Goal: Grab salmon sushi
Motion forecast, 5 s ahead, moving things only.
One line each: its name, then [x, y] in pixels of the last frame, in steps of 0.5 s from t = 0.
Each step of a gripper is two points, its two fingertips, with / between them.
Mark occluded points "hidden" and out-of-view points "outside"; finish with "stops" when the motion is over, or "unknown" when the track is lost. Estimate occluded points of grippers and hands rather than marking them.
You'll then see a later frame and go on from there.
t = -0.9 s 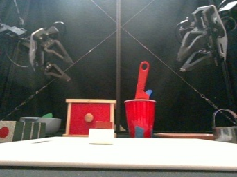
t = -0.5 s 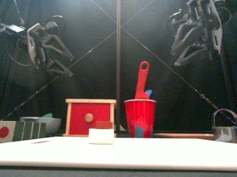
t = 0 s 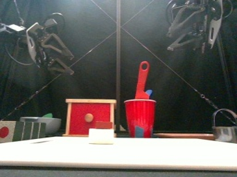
left gripper: [73, 57]/[73, 73] [73, 57]/[73, 73] [73, 58]/[73, 74] [73, 59]/[73, 74] [73, 59]/[73, 74] [72, 52]/[74, 69] [73, 52]/[75, 67] stops
right gripper: [167, 35]/[168, 49] [168, 38]/[168, 51] [168, 41]/[169, 54] [169, 43]/[170, 56] [169, 43]/[170, 56] [159, 44]/[161, 58] [145, 56]/[152, 69] [118, 70]/[140, 87] [95, 95]/[132, 110] [82, 119]/[122, 128] [84, 130]/[124, 136]

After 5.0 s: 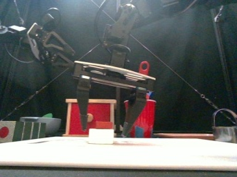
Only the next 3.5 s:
salmon sushi block: [101, 133] [104, 133] [140, 99] [167, 91] [186, 101] [193, 111] [192, 119] [191, 127]
left gripper: [74, 53]/[76, 66] [74, 52]/[76, 64] [74, 52]/[76, 65] [75, 53]/[75, 66] [76, 54]/[74, 68] [76, 55]/[74, 69] [76, 57]/[73, 70] [75, 58]/[73, 72]
right gripper: [84, 130]/[124, 136] [91, 138]/[119, 140] [124, 106]/[152, 106] [152, 97]/[176, 96] [175, 105]/[191, 105] [182, 107]/[195, 108] [177, 105]/[191, 108] [173, 103]/[186, 108]

